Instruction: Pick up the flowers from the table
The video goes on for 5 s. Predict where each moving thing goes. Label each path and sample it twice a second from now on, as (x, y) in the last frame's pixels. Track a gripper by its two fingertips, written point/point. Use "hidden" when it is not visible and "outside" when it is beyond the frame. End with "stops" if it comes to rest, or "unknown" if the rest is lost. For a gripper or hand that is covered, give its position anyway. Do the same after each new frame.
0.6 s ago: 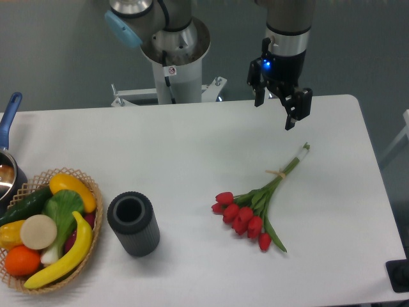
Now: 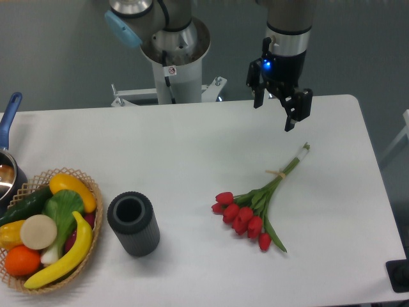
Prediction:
gripper: (288, 128)/(260, 107) (285, 137)/(250, 119) (271, 165)/(234, 149) (285, 182)/(250, 164) (288, 190)/(256, 170) (284, 201)/(255, 181) (278, 207)/(251, 186) (277, 208)/(250, 188) (275, 209)/(248, 189) (273, 210)/(246, 190) (269, 211)/(246, 193)

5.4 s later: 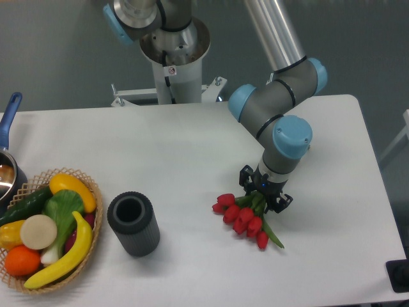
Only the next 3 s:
bouquet of red tulips: (259, 200) (260, 200) (264, 201) (269, 200) (252, 195) (232, 187) (228, 180)
gripper: (266, 210)/(249, 196) (264, 209)/(252, 199) (268, 210)/(256, 200) (277, 206)/(263, 197) (262, 200)/(247, 191) (238, 190)/(219, 181) (243, 182)/(224, 172)

